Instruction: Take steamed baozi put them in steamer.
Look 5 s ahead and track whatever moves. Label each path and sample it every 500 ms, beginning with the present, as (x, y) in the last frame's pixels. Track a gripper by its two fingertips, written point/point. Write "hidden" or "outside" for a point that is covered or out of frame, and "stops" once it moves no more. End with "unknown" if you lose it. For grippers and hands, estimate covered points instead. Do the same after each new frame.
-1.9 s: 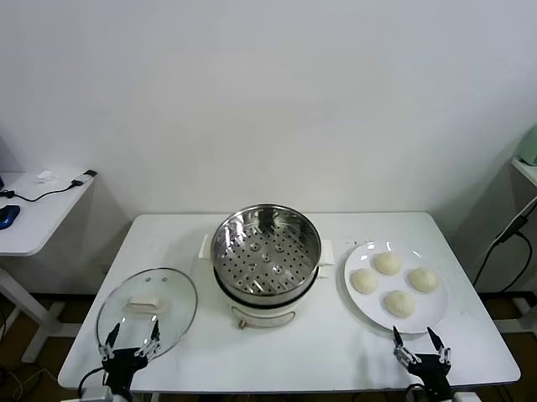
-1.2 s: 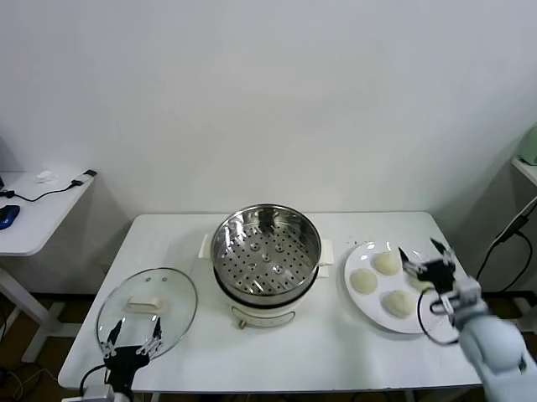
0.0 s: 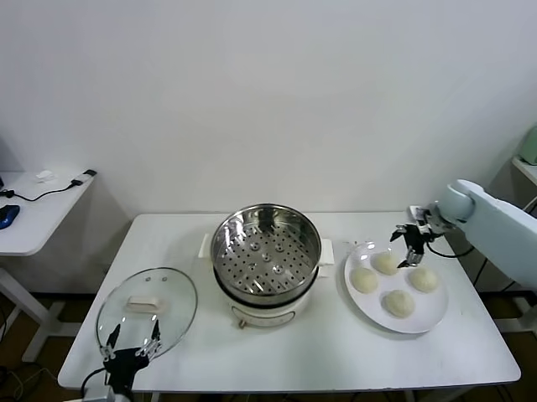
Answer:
white baozi: (387, 263) (386, 262) (386, 262) (382, 246) (331, 209) (290, 214) (273, 225) (268, 231) stops
robot's left gripper: (118, 323)/(155, 318) (120, 326)/(157, 321) (122, 326)/(159, 322) (124, 326)/(161, 322) (129, 324)/(166, 320) (130, 324)/(168, 321) (130, 324)/(168, 321) (130, 324)/(167, 321) (136, 326)/(173, 324) (142, 325)/(179, 323) (138, 323)/(175, 321)
robot's right gripper: (390, 244)/(397, 270) (386, 249)/(393, 274) (385, 254)/(390, 275) (379, 233)/(385, 252) (301, 199)/(319, 216) (268, 219)/(292, 226) (259, 229)/(282, 233) (255, 232)/(282, 237) (260, 219)/(290, 227) (339, 215)/(363, 238) (373, 252)/(383, 280)

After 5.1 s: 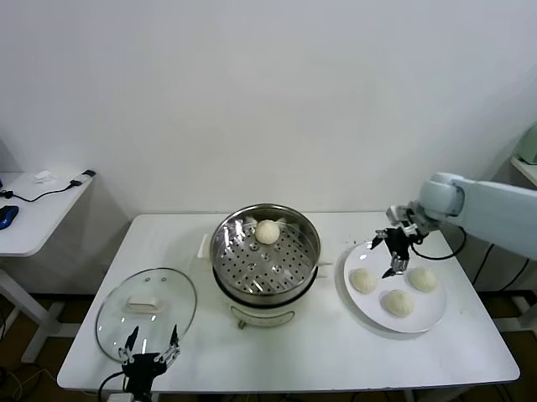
white baozi: (363, 281) (363, 281) (363, 279) (368, 257) (306, 219) (253, 237) (246, 244) (239, 252) stops
robot's right gripper: (373, 256)/(382, 284) (367, 268)/(372, 295) (366, 271)/(368, 291) (364, 238)/(367, 259) (293, 214)/(295, 238) (250, 233)/(253, 255) (239, 245)/(241, 267) (245, 229)/(251, 258) (342, 222)/(353, 251) (402, 267)/(414, 297) (403, 286)/(411, 316)

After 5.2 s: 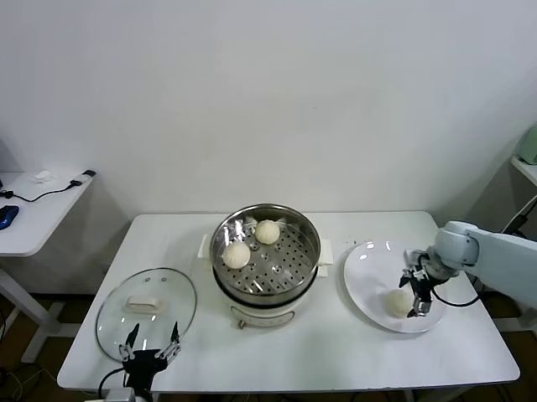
white baozi: (399, 303) (399, 300) (371, 255) (322, 242) (272, 268) (263, 281) stops
robot's right gripper: (402, 290)/(409, 320) (399, 293)/(403, 314) (374, 239)/(382, 260) (285, 228)/(307, 244) (260, 267)/(285, 275) (251, 279)/(276, 284) (246, 269)/(280, 276) (317, 207)/(346, 227) (402, 227)/(419, 255) (422, 255)/(433, 283) (422, 265)/(431, 292)

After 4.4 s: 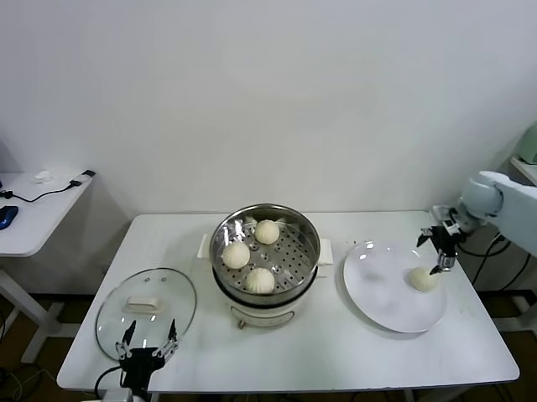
white baozi: (423, 280) (422, 279) (421, 277) (383, 265) (337, 250) (291, 234) (292, 247) (293, 252) stops
robot's left gripper: (134, 318)/(172, 316) (134, 321)/(172, 319) (134, 321)/(172, 319) (135, 321)/(173, 319) (136, 319)/(175, 318) (137, 321)/(175, 320) (138, 322)/(175, 320) (138, 323)/(175, 321) (136, 323)/(173, 319) (123, 305)/(162, 301) (114, 289)/(154, 288)
robot's right gripper: (420, 251)/(432, 279) (422, 264)/(432, 292) (420, 268)/(427, 291) (414, 244)/(420, 265) (331, 205)/(336, 228) (292, 229)/(297, 252) (293, 243)/(297, 265) (289, 237)/(295, 266) (273, 203)/(271, 232) (326, 153)/(304, 174) (412, 201)/(382, 208)

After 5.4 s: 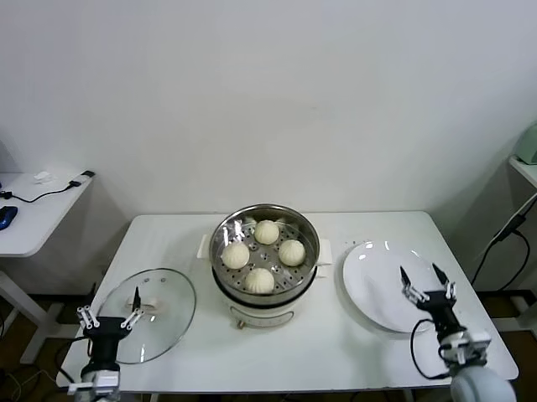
glass lid with white handle: (147, 316) (147, 316) (147, 316) (147, 316) (147, 316) (144, 316) (125, 297) (147, 262) (192, 257) (238, 252) (273, 248)
robot's left gripper: (95, 281)/(137, 285) (117, 294)/(137, 309) (126, 295)/(138, 312) (129, 283)/(140, 300) (131, 290)/(136, 298) (134, 293)/(135, 294) (111, 274)/(113, 275) (125, 235)/(127, 237) (189, 222)/(191, 224) (241, 219)/(242, 221) (261, 220)/(261, 222)
robot's right gripper: (430, 267)/(397, 270) (430, 292)/(396, 291) (432, 304)/(397, 302) (435, 311)/(400, 308) (431, 313)/(397, 310) (428, 314)/(394, 311) (428, 314)/(393, 311) (425, 313)/(390, 311) (423, 315)/(388, 314) (425, 320)/(390, 319) (429, 322)/(393, 320)

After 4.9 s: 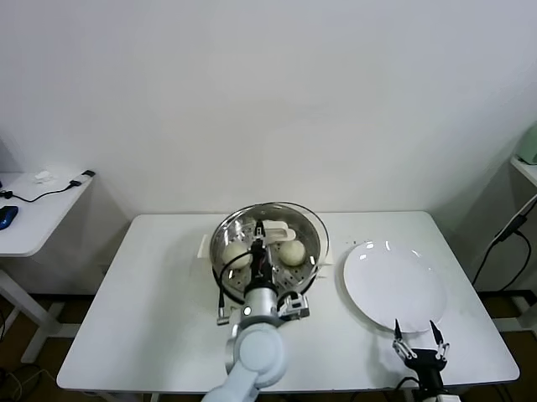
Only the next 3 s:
robot's left gripper: (259, 218)/(260, 220) (259, 221)/(259, 223) (254, 221)/(254, 223) (254, 220)/(257, 231) (250, 216)/(262, 240) (198, 214)/(236, 231) (130, 249)/(169, 252)
robot's right gripper: (427, 322)/(392, 320) (432, 321)/(396, 319) (428, 322)/(393, 321) (427, 321)/(391, 320) (425, 321)/(389, 320) (426, 313)/(390, 312) (426, 310)/(390, 309)

